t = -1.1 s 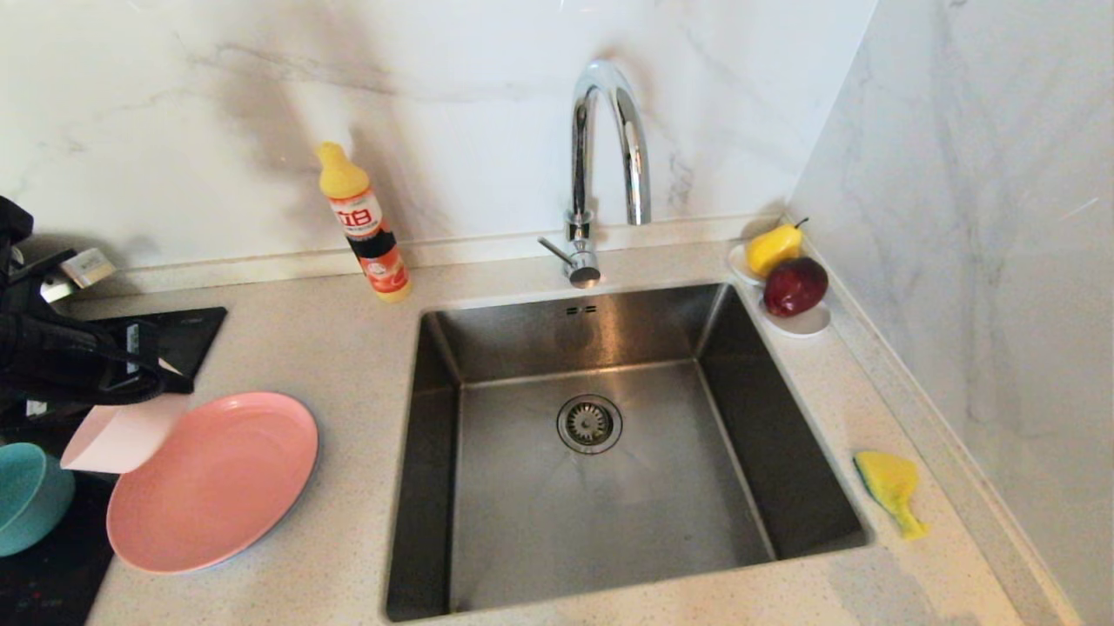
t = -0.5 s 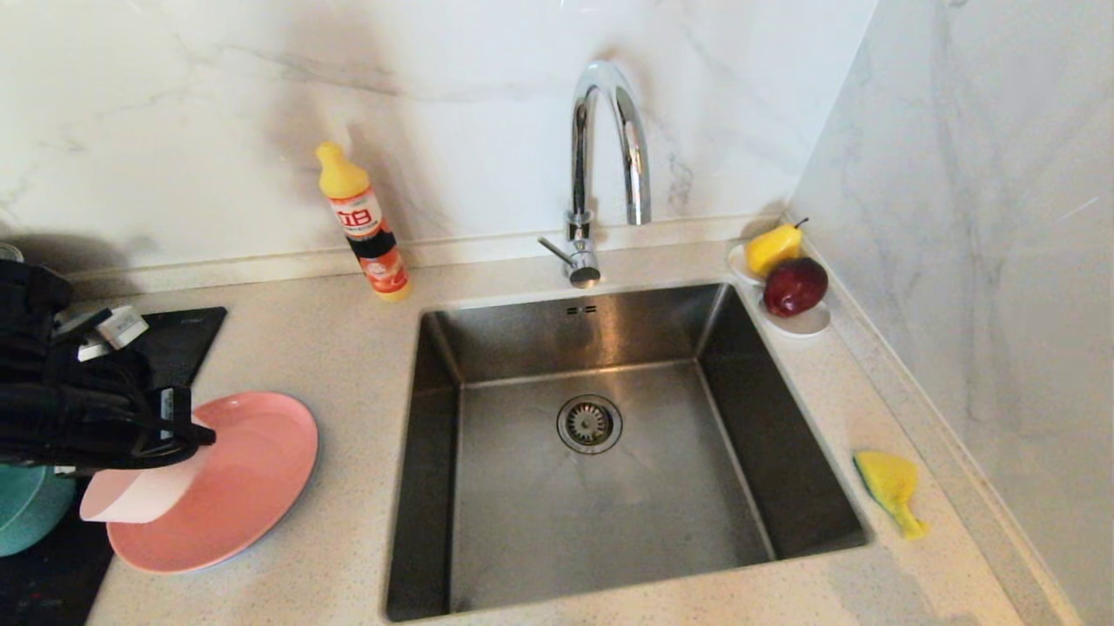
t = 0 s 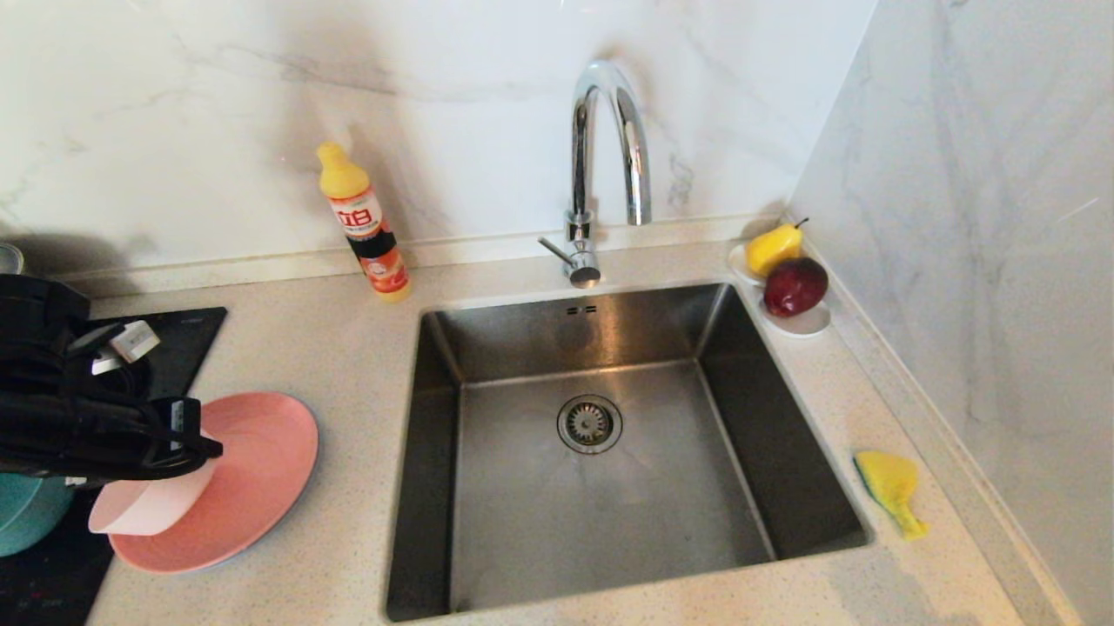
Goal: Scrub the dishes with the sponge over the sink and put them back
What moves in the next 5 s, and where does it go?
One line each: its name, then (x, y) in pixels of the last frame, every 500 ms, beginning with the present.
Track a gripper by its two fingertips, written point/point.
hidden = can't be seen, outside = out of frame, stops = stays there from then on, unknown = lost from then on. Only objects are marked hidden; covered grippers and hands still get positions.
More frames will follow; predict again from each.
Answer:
teal bowl: (7, 499) (7, 499) (7, 499) (7, 499) (7, 499) (7, 499) (8, 490) (10, 477) (12, 464) (76, 453) (146, 454)
robot's left gripper: (211, 453)/(215, 452) (179, 427)/(235, 406) (91, 390)/(93, 389) (19, 443)/(52, 421) outside/(66, 442) (5, 519)/(92, 453) (29, 517)/(90, 470) (58, 492)/(60, 490) (47, 447)/(49, 445) (157, 383)/(160, 381) (209, 414)/(212, 413)

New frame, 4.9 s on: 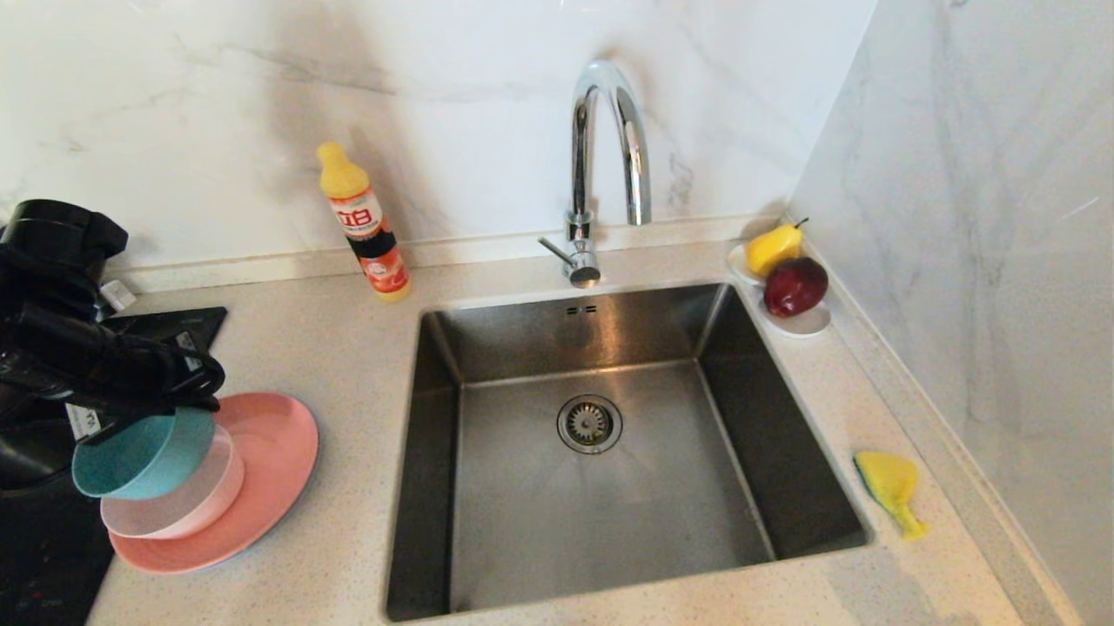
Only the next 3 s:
teal bowl: (144, 450) (156, 469) (167, 468) stops
robot's left gripper: (206, 411)/(209, 409) (204, 432)/(226, 420) (175, 393)/(235, 360) (222, 228)/(223, 228) (143, 216)/(145, 216) outside outside

